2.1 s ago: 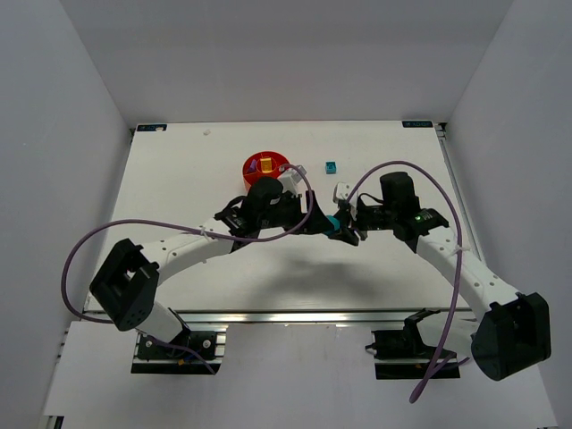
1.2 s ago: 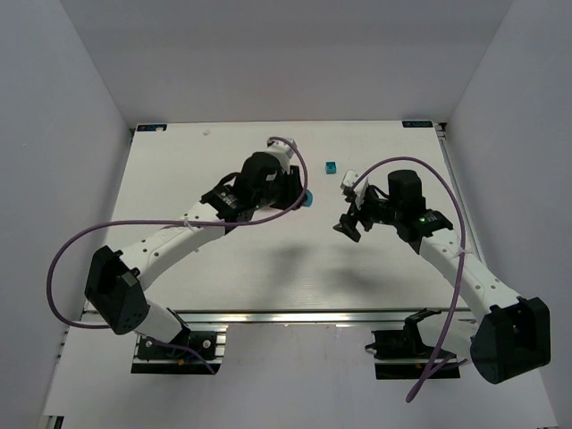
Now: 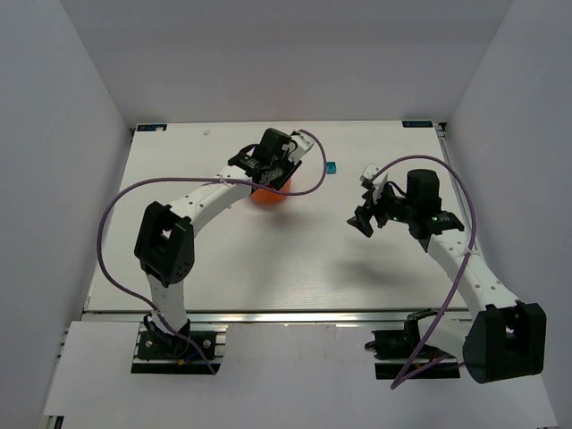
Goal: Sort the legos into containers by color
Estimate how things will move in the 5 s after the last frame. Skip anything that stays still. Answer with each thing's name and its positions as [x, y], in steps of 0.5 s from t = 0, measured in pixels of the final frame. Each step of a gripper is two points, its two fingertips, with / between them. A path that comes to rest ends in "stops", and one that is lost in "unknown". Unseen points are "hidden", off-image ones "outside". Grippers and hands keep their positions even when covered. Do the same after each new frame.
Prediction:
small teal lego brick: [331, 167] [331, 167] [331, 167] [331, 167] [331, 167] [331, 167] [331, 167] [331, 167] [330, 171] [327, 186] [325, 205]
robot's left gripper: [274, 172]/[282, 179] [275, 170]/[283, 177] [274, 160]/[288, 172] [269, 171]/[269, 171] [228, 206]/[253, 218] [223, 203]/[250, 214] [221, 202]/[250, 214] [221, 202]/[250, 214] [223, 203]/[252, 214] [250, 208]/[275, 220] [284, 213]/[301, 216]
robot's right gripper: [347, 220]/[362, 197] [348, 219]/[362, 196] [348, 219]/[363, 196] [350, 208]/[368, 191] [331, 164]/[352, 155] [323, 166]/[345, 161] [325, 167]/[341, 164] [327, 166]/[338, 164] [327, 166]/[335, 164] [324, 183]/[331, 180] [326, 215]/[328, 206]

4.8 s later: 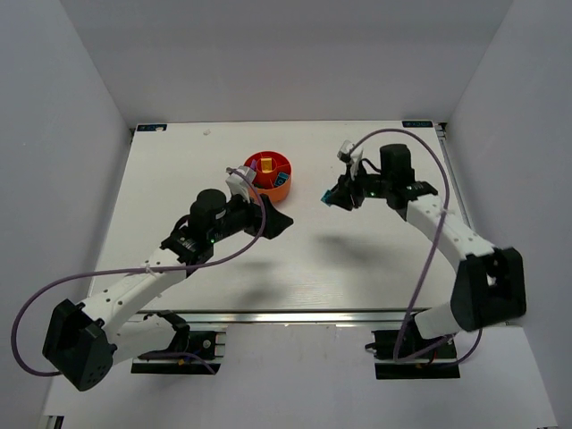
small teal lego brick: [327, 198] [321, 217] [315, 228] [312, 227] [315, 221] [317, 216] hidden hidden hidden hidden [277, 182]
robot's left gripper: [272, 212]/[292, 219] [293, 217]/[308, 215] [302, 222]/[314, 218] [309, 224]/[318, 220] [313, 224]/[317, 222] [312, 210]/[317, 210] [283, 181]/[290, 184] [273, 183]/[280, 186] [274, 170]/[281, 174] [271, 170]/[282, 177] [282, 167]/[283, 168]
robot's right gripper: [325, 199]/[330, 192] [321, 226]/[322, 215] [313, 232]/[314, 221] [310, 232]/[311, 221] [311, 226]/[313, 216] [311, 233]/[318, 204] [339, 219]/[342, 215] [352, 210]/[352, 210] [354, 209]/[354, 209] [355, 209]/[355, 209] [351, 216]/[365, 201]

